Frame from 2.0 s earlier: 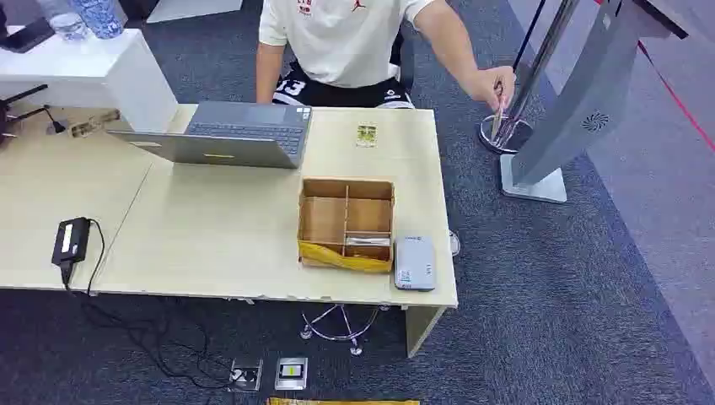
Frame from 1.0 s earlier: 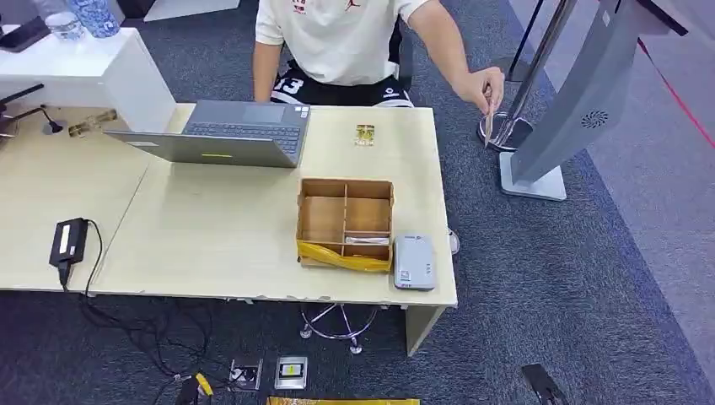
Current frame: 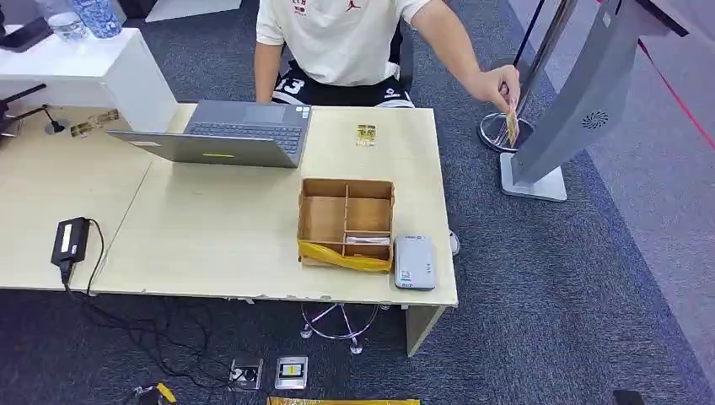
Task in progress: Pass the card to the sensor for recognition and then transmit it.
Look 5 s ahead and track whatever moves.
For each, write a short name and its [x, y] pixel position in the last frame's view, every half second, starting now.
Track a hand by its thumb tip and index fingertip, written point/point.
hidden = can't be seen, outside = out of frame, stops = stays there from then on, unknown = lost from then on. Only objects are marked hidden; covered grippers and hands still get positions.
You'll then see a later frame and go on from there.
gold patterned card: [512, 123] [555, 86] [500, 46] [435, 73] [414, 106] [457, 113] [461, 125] [457, 167] [451, 207] [435, 237] [426, 245]
hand (human) on the left: [507, 111]/[515, 107] [546, 74]/[553, 69] [487, 44]/[492, 38] [428, 76]/[433, 80] [413, 114]/[419, 129] [419, 121]/[435, 119] [386, 130]/[396, 137] [391, 157]/[401, 164] [395, 179]/[404, 185] stops
right hand (robot): outside outside outside [479, 87]/[479, 24] [454, 122]/[455, 75] [454, 117]/[449, 104] [457, 131]/[453, 121] [454, 174]/[451, 164] [450, 214]/[447, 205] [438, 243]/[435, 234] [432, 250]/[429, 242]

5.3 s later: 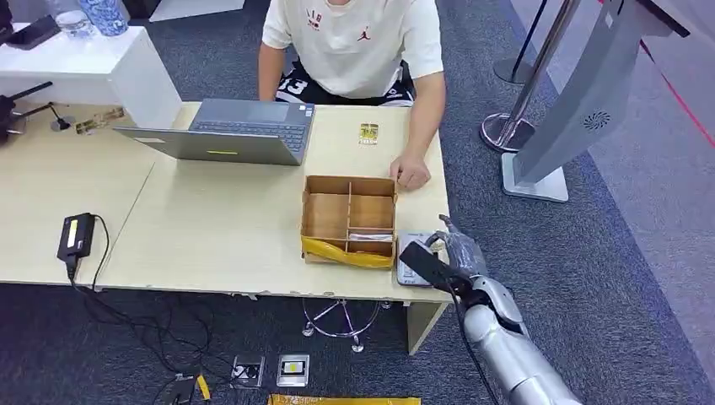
gold patterned card: [422, 247] [470, 160] [473, 83] [468, 91] [418, 115] [376, 134] [369, 135] stops
hand (human) on the left: [393, 176]/[401, 186] [398, 161]/[406, 170] [438, 69]/[444, 86] [458, 85]/[469, 87] [419, 107]/[428, 112] [391, 130]/[397, 136] [406, 150]/[410, 158] stops
right hand (robot): [429, 252]/[426, 244] [474, 167]/[467, 153] [486, 87]/[480, 73] [475, 97]/[470, 82] [501, 86]/[511, 36] [539, 85]/[562, 14] [578, 131]/[606, 84] [453, 194]/[450, 145] [358, 246]/[352, 175] [351, 252]/[351, 192] [367, 247]/[371, 195]

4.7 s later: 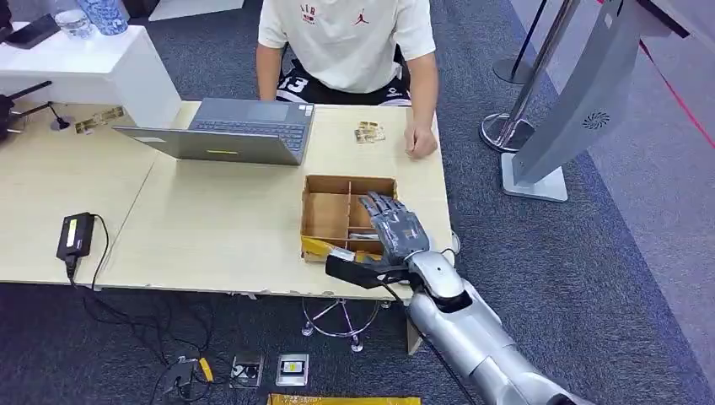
right hand (robot): [360, 253]/[360, 198] [372, 243]/[379, 192] [366, 244]/[368, 191] [359, 245]/[357, 190] [357, 246]/[353, 189] [362, 248]/[359, 190] [358, 249]/[355, 197] [356, 249]/[346, 201] [356, 245]/[344, 194] [357, 245]/[343, 199] [360, 246]/[351, 207]

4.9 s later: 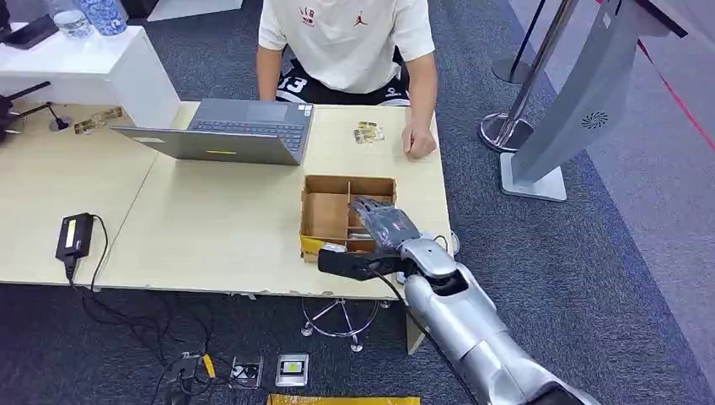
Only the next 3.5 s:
white card: [370, 237] [370, 237] [370, 239] [371, 240] hidden hidden hidden [442, 27]
hand (human) on the left: [406, 147]/[411, 154] [406, 147]/[411, 154] [406, 147]/[411, 154] [406, 147]/[411, 154] [406, 147]/[411, 154] [411, 139]/[417, 149] [399, 22]/[404, 38] [430, 28]/[437, 39]
right hand (robot): [360, 246]/[350, 205] [362, 245]/[359, 217] [362, 245]/[359, 235] [363, 246]/[359, 237] [375, 226]/[372, 215] [426, 116]/[419, 97] [445, 36]/[436, 19] [451, 31]/[445, 12]

